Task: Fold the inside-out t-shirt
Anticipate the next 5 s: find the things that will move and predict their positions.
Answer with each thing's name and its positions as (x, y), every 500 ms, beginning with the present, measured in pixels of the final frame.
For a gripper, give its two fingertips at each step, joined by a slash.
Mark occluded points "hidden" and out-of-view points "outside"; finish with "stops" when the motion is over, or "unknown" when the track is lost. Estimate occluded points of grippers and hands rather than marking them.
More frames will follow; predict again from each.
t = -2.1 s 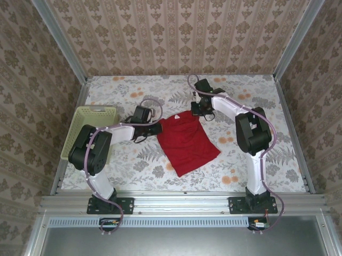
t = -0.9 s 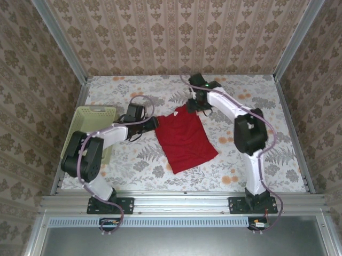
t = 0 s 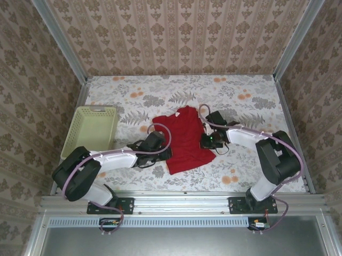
red t-shirt: (184, 140) (190, 143) (192, 144) (192, 144) (191, 143) (192, 143) (192, 143) (191, 144) (191, 144) (189, 139) (182, 116)
robot's left gripper: (165, 153)/(170, 153) (165, 155)/(168, 155) (179, 131)/(186, 131) (190, 123)/(196, 123) (187, 123)/(195, 123) (154, 120)/(165, 117) (155, 130)/(166, 126) (163, 130)/(173, 127) (167, 129)/(174, 126) (176, 127)/(176, 127) (167, 123)/(168, 122)
robot's right gripper: (202, 146)/(204, 146) (210, 149)/(216, 149) (213, 157)/(220, 158) (218, 161)/(219, 161) (222, 161)/(223, 161) (208, 126)/(223, 130) (200, 122)/(212, 124) (208, 122)/(208, 123) (202, 123)/(203, 123) (199, 128)/(199, 128) (200, 123)/(201, 123)

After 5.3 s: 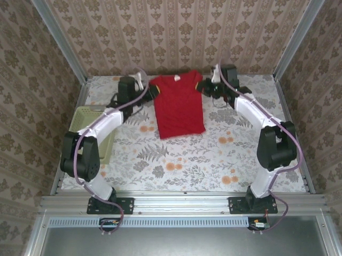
red t-shirt: (179, 105) (181, 124) (182, 136) (182, 131) (182, 132) (182, 132) (182, 133) (182, 132) (184, 116) (187, 95) (188, 90)
robot's left gripper: (159, 90)/(159, 90) (163, 130)/(164, 130) (161, 133)/(162, 133) (162, 127)/(162, 127) (152, 125)/(161, 123) (164, 137)/(172, 136) (158, 136)/(167, 134) (130, 122)/(143, 119) (127, 127)/(141, 123) (125, 126)/(142, 124) (116, 120)/(135, 122)
robot's right gripper: (197, 87)/(197, 88) (198, 119)/(198, 119) (201, 128)/(201, 129) (200, 122)/(201, 122) (200, 121)/(211, 123) (191, 135)/(201, 135) (198, 136)/(210, 137) (177, 141)/(194, 138) (183, 107)/(198, 106) (184, 96)/(198, 94) (209, 92)/(230, 91)

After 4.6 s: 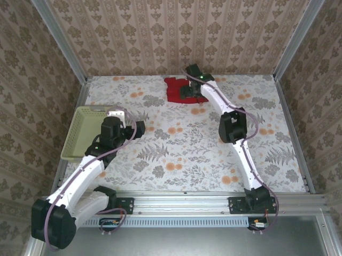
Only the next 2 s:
robot's left gripper: (122, 124)/(140, 123) (118, 119)/(137, 123) (119, 121)/(136, 127) (110, 118)/(127, 122) (106, 119)/(124, 121)
robot's right gripper: (184, 95)/(200, 94) (222, 105)/(243, 105) (238, 126)/(257, 129) (235, 116)/(253, 118) (228, 120)/(246, 120)

